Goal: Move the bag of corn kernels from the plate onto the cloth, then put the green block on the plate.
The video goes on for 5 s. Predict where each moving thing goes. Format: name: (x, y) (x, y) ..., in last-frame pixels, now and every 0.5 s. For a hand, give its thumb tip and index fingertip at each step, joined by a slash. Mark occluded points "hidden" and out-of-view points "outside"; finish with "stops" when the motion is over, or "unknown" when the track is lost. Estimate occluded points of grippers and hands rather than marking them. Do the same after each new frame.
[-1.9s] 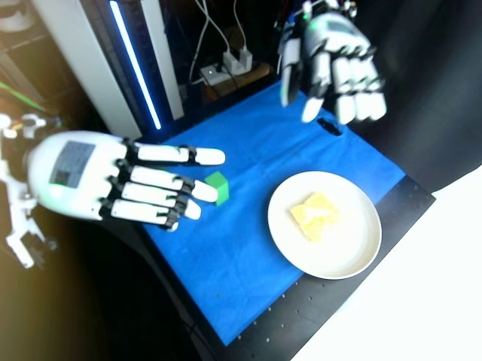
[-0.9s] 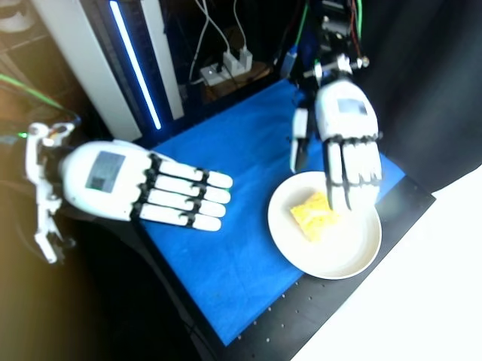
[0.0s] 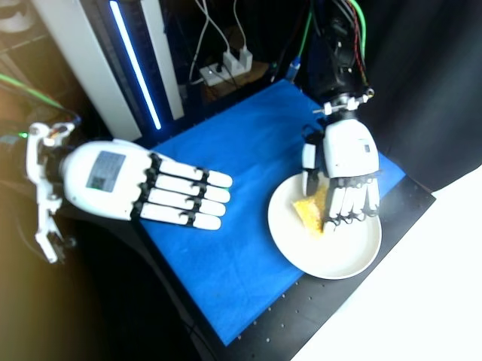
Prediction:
bag of yellow corn kernels: (316, 211) (313, 198) (316, 162) (298, 150) (295, 142) stops
green block: (216, 189) (216, 189) (216, 189) (216, 189) (216, 189) hidden hidden hidden hidden (238, 182) (238, 182)
left robot hand: (188, 171)/(230, 182) (188, 171)/(230, 182) (187, 172)/(229, 183) (188, 172)/(231, 182) (189, 170)/(231, 180) (197, 174)/(241, 185) (207, 177)/(243, 184) (216, 179)/(244, 183) (235, 174)/(266, 177) (246, 157)/(284, 147) (241, 158)/(275, 147)
right robot hand: (308, 196)/(328, 231) (307, 187)/(322, 216) (311, 154)/(325, 176) (287, 132)/(305, 155) (256, 109)/(299, 130) (272, 103)/(331, 118) (276, 102)/(336, 116) (279, 101)/(341, 114) (282, 102)/(341, 117) (286, 102)/(344, 116) (289, 100)/(347, 113)

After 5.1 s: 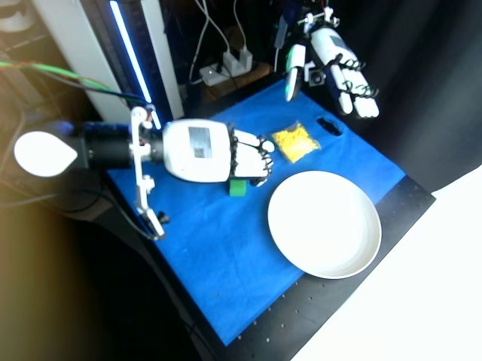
green block: (238, 182) (238, 182) hidden hidden hidden hidden hidden hidden hidden hidden (308, 220)
left robot hand: (240, 159)/(273, 148) (232, 166)/(262, 159) (224, 173)/(247, 173) (221, 173)/(241, 174) (220, 166)/(241, 166) (250, 167)/(271, 167) (303, 197)/(325, 199) (315, 207)/(336, 208) (320, 206)/(364, 220) (286, 198)/(339, 199) (233, 164)/(287, 158)
right robot hand: (289, 100)/(347, 113) (291, 99)/(350, 111) (292, 98)/(350, 111) (294, 98)/(351, 110) (295, 98)/(352, 110) (295, 99)/(352, 110) (294, 100)/(351, 114) (295, 102)/(353, 113) (297, 102)/(355, 114) (296, 104)/(352, 116) (300, 94)/(360, 100)

